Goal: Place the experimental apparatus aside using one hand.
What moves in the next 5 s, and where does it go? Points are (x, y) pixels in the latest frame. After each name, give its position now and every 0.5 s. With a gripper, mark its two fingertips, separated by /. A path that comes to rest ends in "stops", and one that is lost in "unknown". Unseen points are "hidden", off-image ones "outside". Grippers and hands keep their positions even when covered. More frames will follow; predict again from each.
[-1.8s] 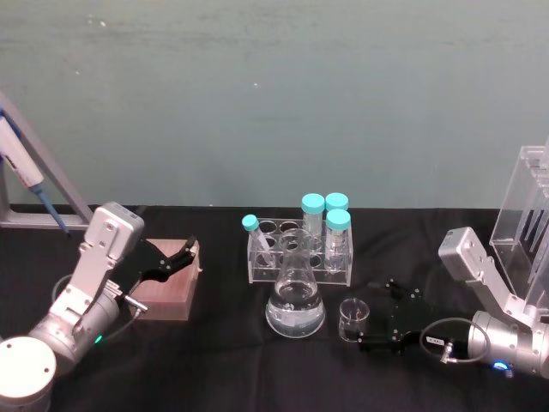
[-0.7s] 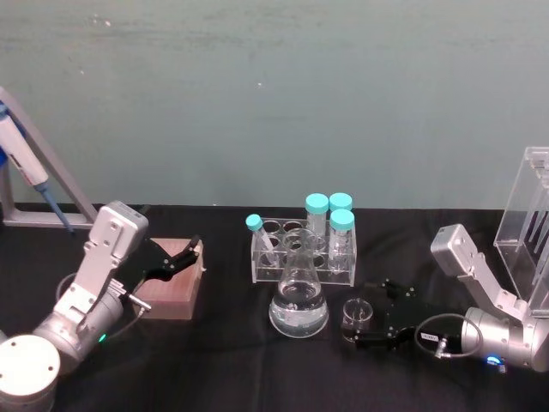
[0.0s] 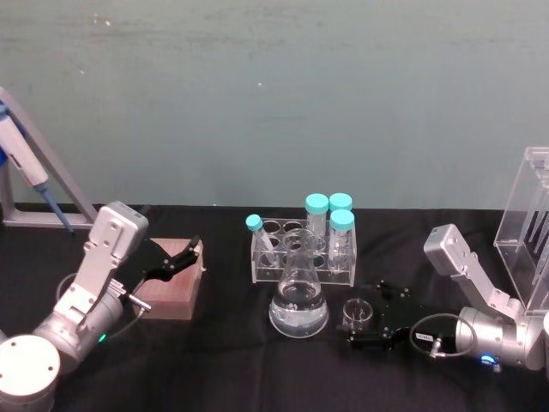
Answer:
small glass beaker: (357, 320) (357, 320) (357, 320) (357, 320) (357, 320) (357, 320) (358, 319) (360, 317) (370, 308) (389, 287) (407, 268)
robot's right gripper: (341, 331)/(363, 292) (338, 330)/(360, 291) (338, 330)/(360, 291) (338, 330)/(360, 291) (339, 327)/(358, 293) (342, 320)/(354, 299) (342, 320)/(354, 299) (345, 316)/(358, 295) (353, 304)/(367, 283) (377, 278)/(395, 258) (391, 259)/(412, 243)

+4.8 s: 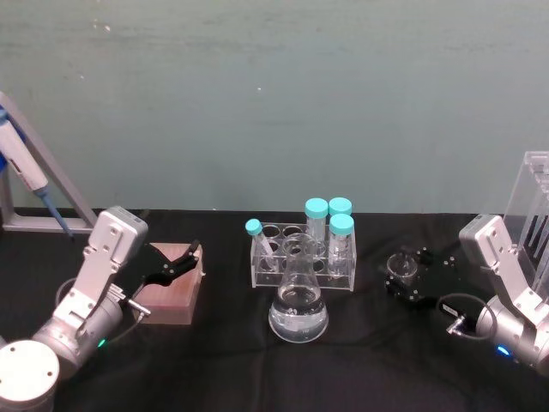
small glass beaker: (401, 274) (417, 259) (432, 252) (447, 248) (454, 244) (462, 241) (469, 238) (474, 239) (477, 242) (474, 244) (473, 245)
robot's right gripper: (386, 265)/(405, 248) (401, 250)/(423, 236) (419, 242)/(443, 230) (433, 238)/(458, 228) (444, 235)/(470, 226) (456, 231)/(482, 223) (457, 231)/(483, 223) (462, 232)/(488, 224) (466, 235)/(492, 228) stops

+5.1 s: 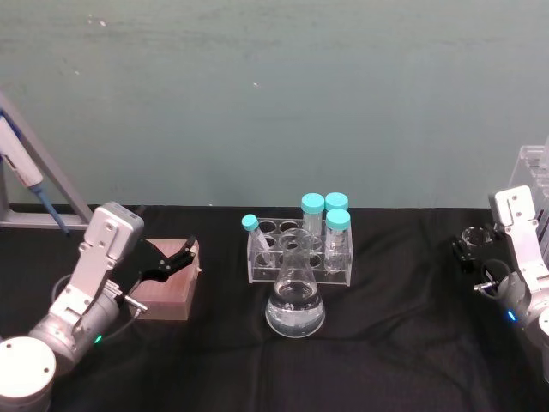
robot's right gripper: (465, 240)/(490, 232) (464, 243)/(489, 235) (464, 243)/(489, 235) (464, 243)/(489, 235) (456, 245)/(498, 232) (453, 246)/(501, 232) (454, 246)/(501, 231) (448, 237)/(496, 219) (429, 228)/(476, 206) (404, 231)/(448, 206) (379, 247)/(418, 218)

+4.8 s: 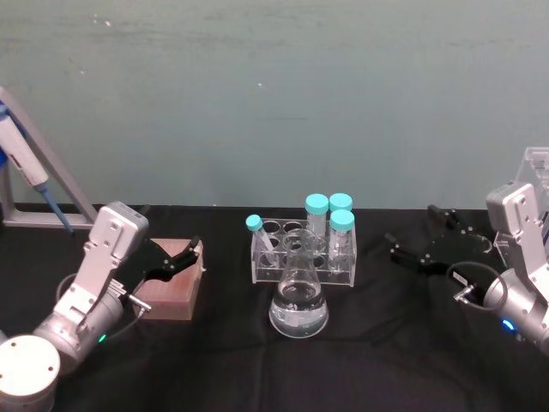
robot's right gripper: (387, 241)/(428, 214) (365, 256)/(402, 225) (344, 271)/(378, 236) (332, 286)/(362, 247) (327, 288)/(354, 248) (319, 285)/(344, 244) (312, 281)/(336, 240) (303, 283)/(326, 241) (296, 284)/(319, 242) (291, 284)/(313, 241) (286, 281)/(309, 239)

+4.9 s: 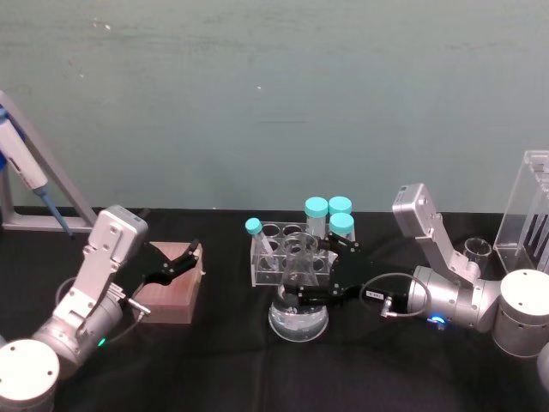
conical glass flask with liquid: (298, 294) (298, 290) (298, 290) (297, 290) (296, 290) (295, 290) (295, 289) (295, 289) (303, 285) (316, 279) (329, 273)
robot's right gripper: (287, 281)/(310, 240) (283, 280)/(305, 238) (280, 280)/(303, 238) (280, 280)/(303, 238) (280, 280)/(303, 238) (283, 271)/(297, 246) (285, 268)/(296, 249) (286, 269)/(297, 249) (290, 263)/(301, 243) (303, 253)/(316, 234) (316, 248)/(329, 229)

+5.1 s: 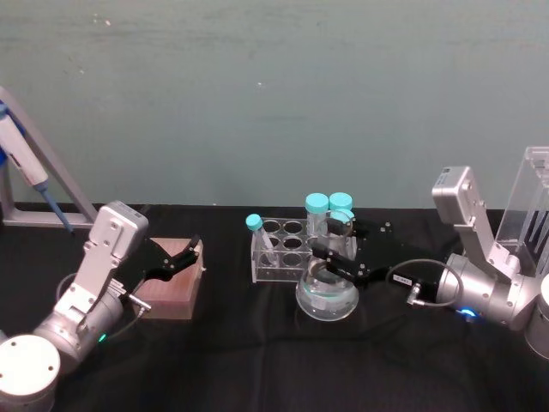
conical glass flask with liquid: (331, 272) (345, 271) (367, 273) (400, 268) (418, 268) (438, 270) (458, 273) (472, 276) (483, 278) (486, 282) (488, 280)
robot's right gripper: (318, 248)/(331, 228) (336, 246)/(350, 227) (360, 246)/(375, 228) (394, 238)/(411, 223) (412, 237)/(430, 223) (432, 239)/(451, 226) (455, 242)/(475, 230) (468, 244)/(489, 233) (478, 247)/(498, 236) (480, 251)/(500, 241) (482, 249)/(503, 239)

